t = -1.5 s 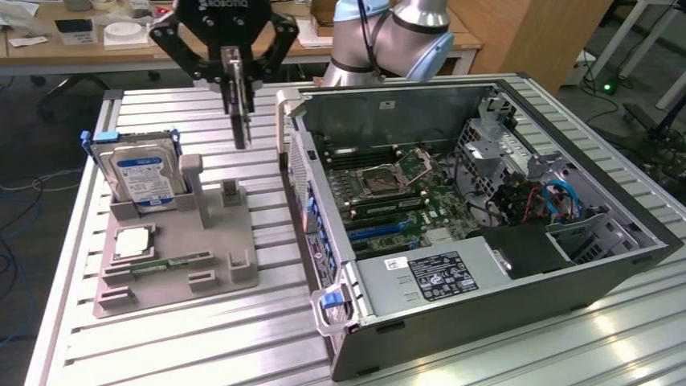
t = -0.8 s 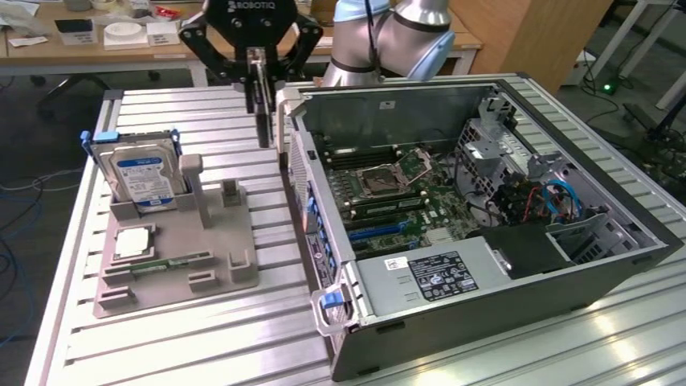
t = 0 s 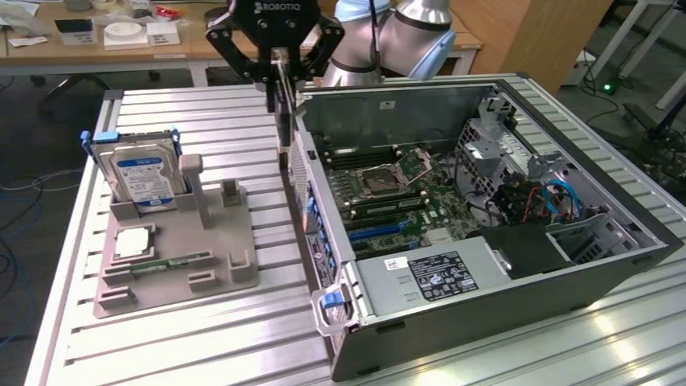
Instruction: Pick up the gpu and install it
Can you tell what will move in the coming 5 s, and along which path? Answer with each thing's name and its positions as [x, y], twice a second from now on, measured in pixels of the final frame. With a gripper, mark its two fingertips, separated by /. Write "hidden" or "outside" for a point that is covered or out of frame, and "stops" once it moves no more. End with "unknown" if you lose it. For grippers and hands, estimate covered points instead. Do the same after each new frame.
graphics card: [284, 105] [297, 105] [309, 104] [324, 104] [339, 103] [350, 103] [362, 102] [370, 102] [381, 101] [394, 100] [408, 100]
gripper: [289, 109]/[273, 110] [301, 108]/[285, 109] [313, 108]/[297, 108] [324, 107]/[308, 108] [338, 107]/[323, 108] [350, 107]/[336, 108] [360, 107]/[345, 108] [367, 106]/[353, 108] [378, 106]/[364, 107] [389, 106]/[376, 107] [402, 105]/[388, 106]

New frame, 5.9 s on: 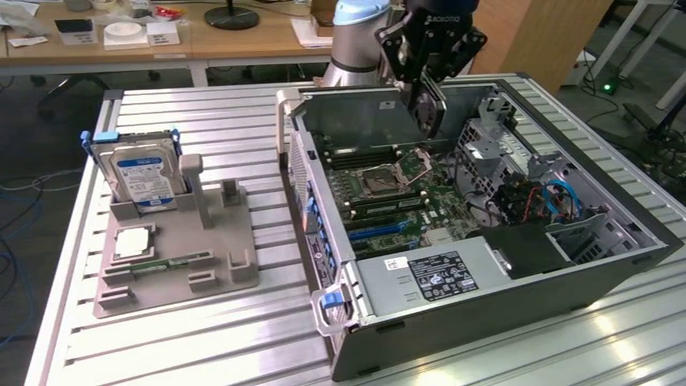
graphics card: [427, 99] [430, 99] [434, 99] [437, 99] [441, 99] [442, 99] [441, 99] [440, 98] stops
gripper: [419, 105]/[406, 106] [429, 105]/[416, 106] [436, 105]/[423, 106] stops

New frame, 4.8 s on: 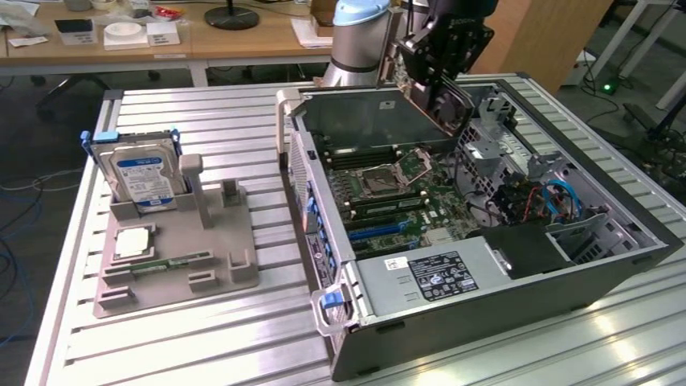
graphics card: [436, 96] [435, 96] [433, 95] [430, 94] [428, 94] [427, 93] [426, 92] stops

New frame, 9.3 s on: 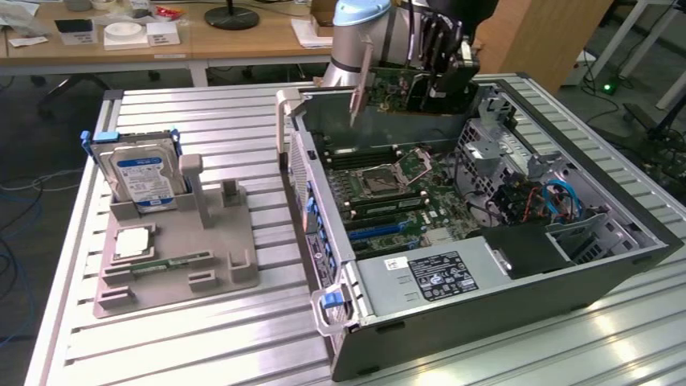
graphics card: [416, 92] [416, 96] [416, 100] [416, 104] [416, 108] [414, 111] [412, 115] [411, 118] [409, 122] [408, 128] [405, 135]
gripper: [423, 101]/[427, 109] [426, 103]/[430, 112] [425, 110]/[429, 118] [424, 113]/[428, 122] [422, 117]/[427, 125] [420, 119]/[425, 127] [416, 122]/[420, 131] [415, 125]/[420, 134] [415, 128]/[420, 136] [413, 133]/[417, 142] [414, 139]/[419, 148]

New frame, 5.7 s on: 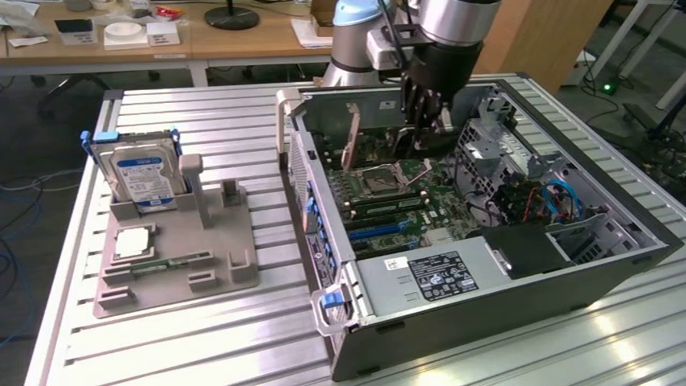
graphics card: [401, 143] [400, 152] [398, 160] [396, 166] [394, 172] [392, 178] [392, 182] [392, 185] [392, 187] [392, 190] [392, 193]
gripper: [409, 148]/[413, 157] [407, 155]/[411, 165] [410, 165]/[414, 174] [407, 171]/[412, 180] [401, 176]/[405, 185] [400, 181]/[404, 190] [399, 185]/[403, 195] [399, 189]/[402, 199] [398, 191]/[402, 201] [399, 196]/[403, 206] [399, 198]/[403, 207]

